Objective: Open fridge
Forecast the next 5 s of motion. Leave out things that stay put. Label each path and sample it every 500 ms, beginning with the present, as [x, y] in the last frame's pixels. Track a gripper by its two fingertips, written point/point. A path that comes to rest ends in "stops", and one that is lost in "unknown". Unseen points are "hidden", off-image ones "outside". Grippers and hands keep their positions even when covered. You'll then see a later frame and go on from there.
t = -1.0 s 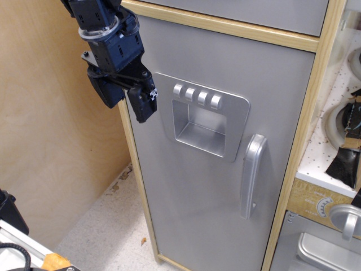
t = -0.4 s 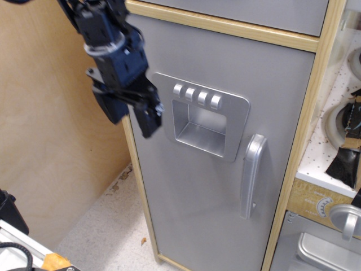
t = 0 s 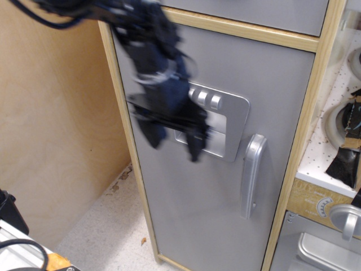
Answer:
grey fridge door: [209, 151] [209, 151] [209, 151] [209, 151] [209, 151] [195, 160] [180, 168] [176, 170] stops
black robot gripper: [155, 147]/[195, 161] [199, 162]/[239, 177] [227, 162]/[267, 176] [234, 162]/[262, 173] [239, 167]/[256, 172] [209, 211]/[243, 220] [179, 255]/[230, 269] [245, 268]/[313, 270] [290, 208]/[358, 229] [245, 167]/[298, 186] [204, 158]/[246, 173]

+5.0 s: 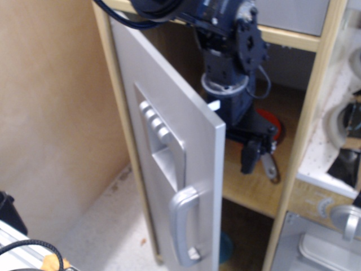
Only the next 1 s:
grey fridge door: [174, 171] [143, 178] [102, 184]
black robot gripper: [204, 158]/[246, 173] [163, 150]/[203, 166] [120, 142]/[159, 155]

